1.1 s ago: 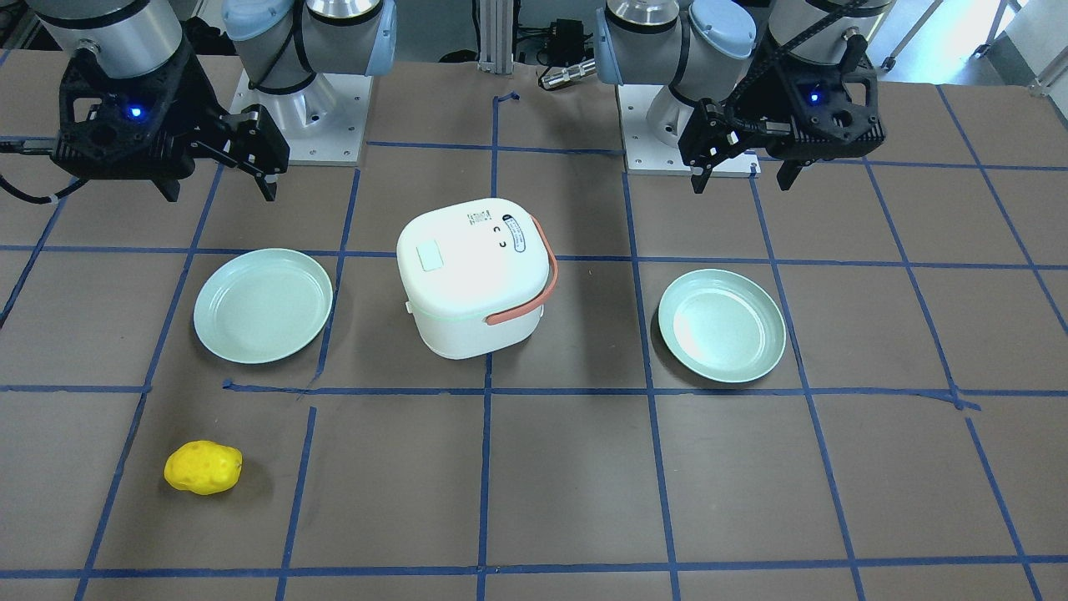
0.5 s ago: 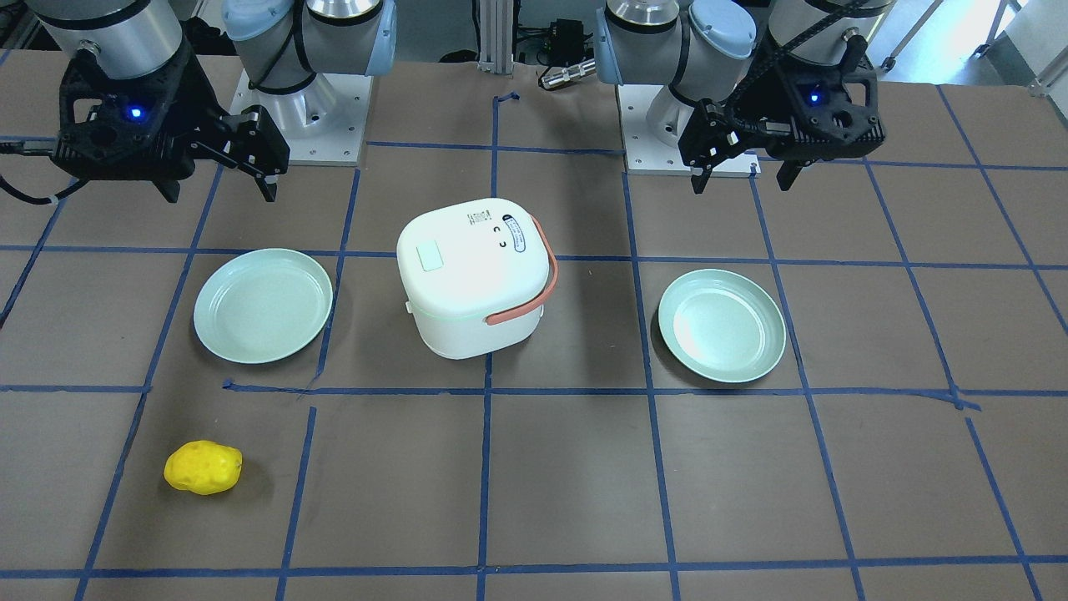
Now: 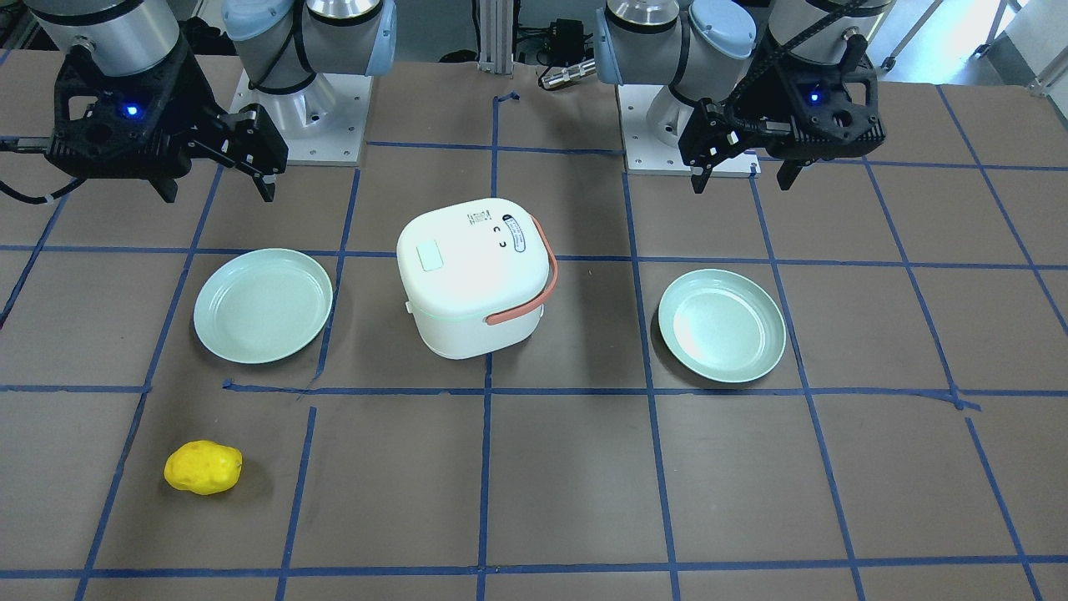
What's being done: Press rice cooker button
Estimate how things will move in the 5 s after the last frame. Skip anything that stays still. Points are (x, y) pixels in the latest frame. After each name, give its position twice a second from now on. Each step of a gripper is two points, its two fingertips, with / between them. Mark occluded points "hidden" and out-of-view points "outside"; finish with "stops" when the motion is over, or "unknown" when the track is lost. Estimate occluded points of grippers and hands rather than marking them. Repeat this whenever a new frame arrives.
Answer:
robot's right gripper: (267, 196)/(176, 196) (263, 198)/(172, 196) (266, 202)/(181, 201) (288, 193)/(253, 195) (362, 188)/(362, 188) (405, 216)/(405, 216) (418, 240)/(418, 240) (425, 248)/(425, 248) (426, 252)/(426, 252) stops

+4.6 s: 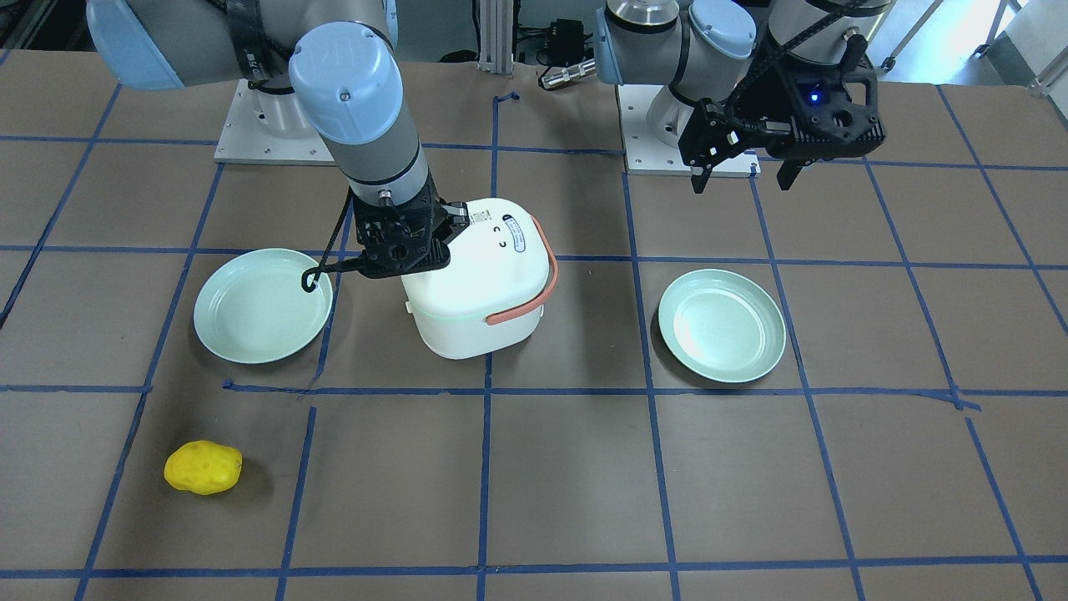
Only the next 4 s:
robot's right gripper: (427, 255)/(427, 255) (427, 258)/(427, 258) (428, 260)/(427, 260) (448, 225)/(416, 229) (435, 167)/(351, 172) (371, 183)/(281, 181) (292, 209)/(199, 205) (270, 225)/(179, 220) (269, 226)/(177, 221)

